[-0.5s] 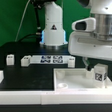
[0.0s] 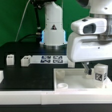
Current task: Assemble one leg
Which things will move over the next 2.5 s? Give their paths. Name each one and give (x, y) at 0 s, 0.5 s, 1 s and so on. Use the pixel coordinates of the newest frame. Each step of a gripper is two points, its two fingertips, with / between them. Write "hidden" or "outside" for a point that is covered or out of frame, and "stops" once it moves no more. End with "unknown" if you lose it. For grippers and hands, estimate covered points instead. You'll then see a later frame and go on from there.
white table leg with tags: (100, 76) (100, 76) (99, 76) (97, 76) (94, 76) (92, 76)
white square tabletop: (82, 81) (82, 81) (81, 81) (79, 80) (76, 79) (74, 79)
gripper: (91, 74)/(111, 72) (93, 75)/(108, 70) (97, 74)/(105, 72) (95, 72)/(105, 73) (87, 69)/(97, 73) (83, 67)/(100, 75)

